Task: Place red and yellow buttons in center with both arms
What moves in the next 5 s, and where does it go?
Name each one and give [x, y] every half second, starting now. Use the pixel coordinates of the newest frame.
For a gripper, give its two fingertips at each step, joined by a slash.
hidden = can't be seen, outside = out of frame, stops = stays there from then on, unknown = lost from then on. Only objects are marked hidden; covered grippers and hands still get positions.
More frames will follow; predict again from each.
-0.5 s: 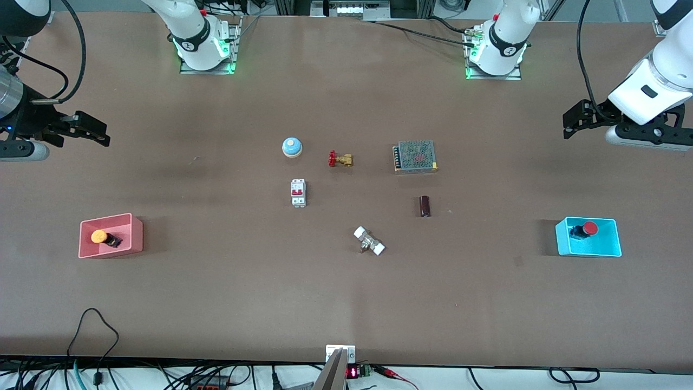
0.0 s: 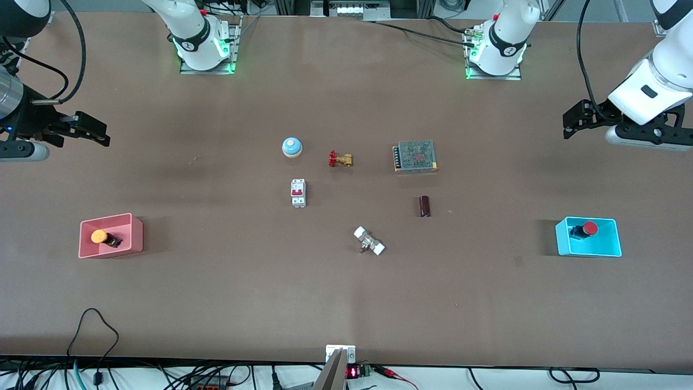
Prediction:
red push button: [585, 230] [585, 230] [585, 230] [585, 230] [585, 230] [585, 230] [587, 230] [591, 228] [570, 216] [489, 197] [464, 192]
robot's left gripper: [566, 136]/[609, 140] [564, 141]/[607, 145] [574, 184]/[612, 185] [592, 223]/[627, 222] [575, 231]/[607, 232] [573, 229]/[600, 230] [582, 237]/[596, 238] [593, 235]/[607, 236] [564, 221]/[578, 222] [485, 197]/[497, 195] [466, 195]/[478, 193]
robot's right gripper: [63, 143]/[105, 142] [64, 147]/[105, 144] [50, 194]/[88, 190] [59, 229]/[95, 222] [67, 240]/[102, 234] [76, 244]/[109, 238] [82, 242]/[114, 237] [85, 241]/[116, 236] [94, 241]/[112, 238] [97, 240]/[111, 238] [91, 231]/[105, 228]

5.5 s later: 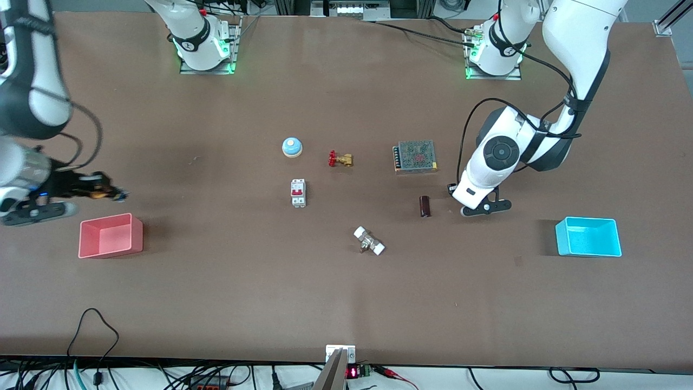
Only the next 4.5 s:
yellow push button: [107, 193] [184, 200] [217, 205] [227, 207] stops
robot's left gripper: [460, 194]/[471, 192] [457, 193]/[471, 190] [463, 195]/[493, 189] [524, 199]/[563, 198] [545, 179]/[590, 181] [551, 182]/[591, 185] [564, 159]/[607, 165] stops
robot's right gripper: [98, 195]/[113, 192] [185, 200]/[199, 199] [208, 207]/[222, 206] [219, 212]/[232, 210] [221, 211]/[234, 210] [215, 213]/[238, 211] [161, 209]/[195, 207] [51, 155]/[92, 155] [53, 140]/[93, 142] unknown

